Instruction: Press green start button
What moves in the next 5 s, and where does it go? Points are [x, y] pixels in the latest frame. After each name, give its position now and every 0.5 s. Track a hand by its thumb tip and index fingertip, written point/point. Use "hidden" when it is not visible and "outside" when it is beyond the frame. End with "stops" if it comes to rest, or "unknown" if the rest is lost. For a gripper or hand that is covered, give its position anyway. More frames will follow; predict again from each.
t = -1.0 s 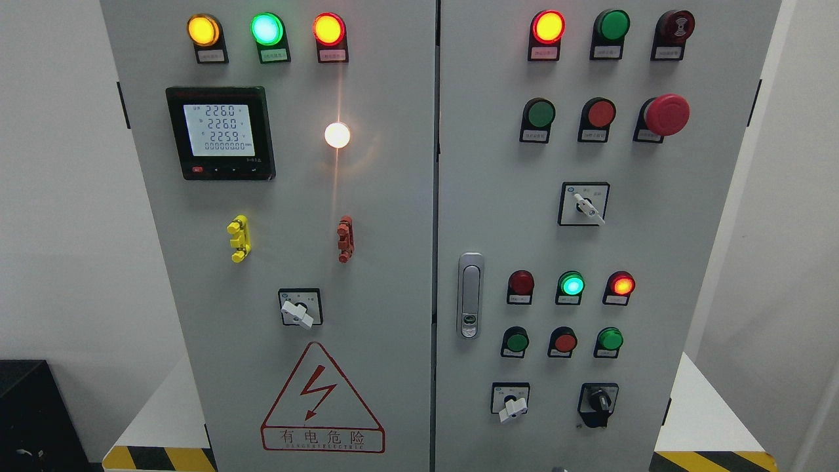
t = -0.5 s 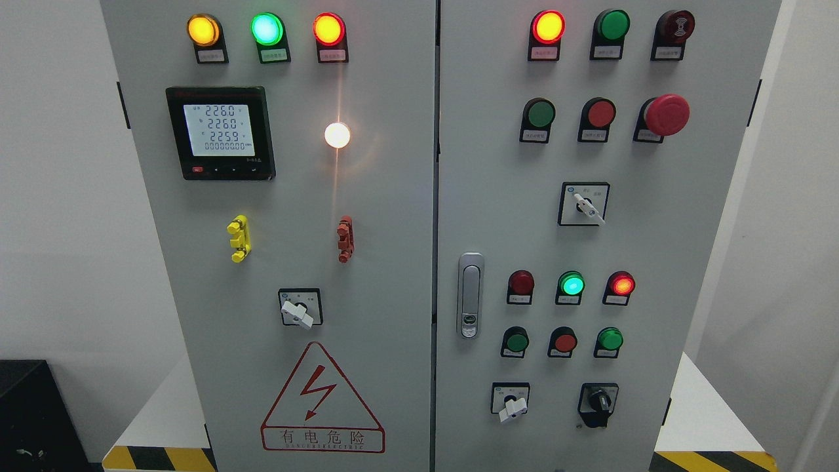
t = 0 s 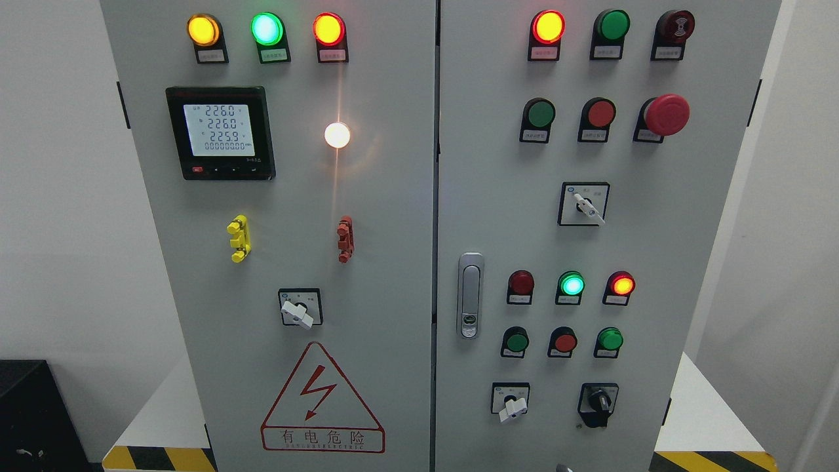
grey robot hand: [530, 471]/[560, 467] [528, 471]/[558, 456] [526, 471]/[557, 446] [523, 471]/[554, 432] [515, 471]/[546, 404] [505, 470]/[536, 387] [498, 457]/[530, 373] [495, 439]/[526, 359] [494, 424]/[521, 348] stops

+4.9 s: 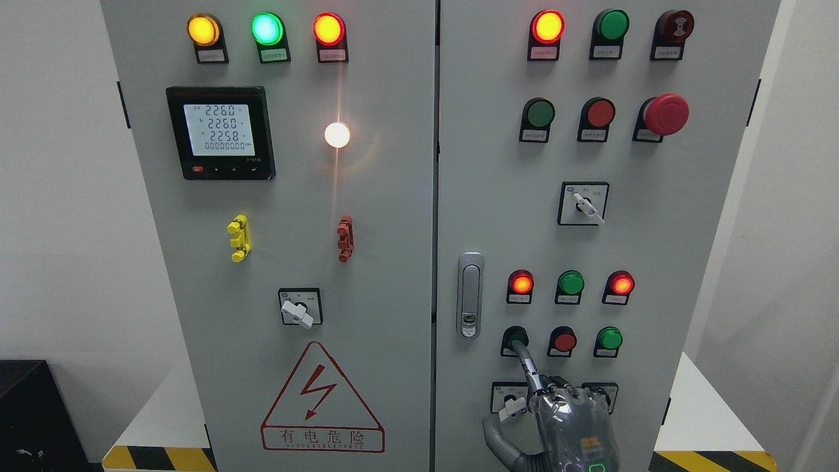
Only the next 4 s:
grey robot hand: [489, 421]/[516, 344] [488, 420]/[516, 344] [488, 425]/[516, 348] [489, 430]/[516, 352] [490, 440]/[518, 361] [503, 450]/[539, 372] [518, 456]/[561, 378] [538, 463]/[572, 377] [577, 460]/[581, 374]

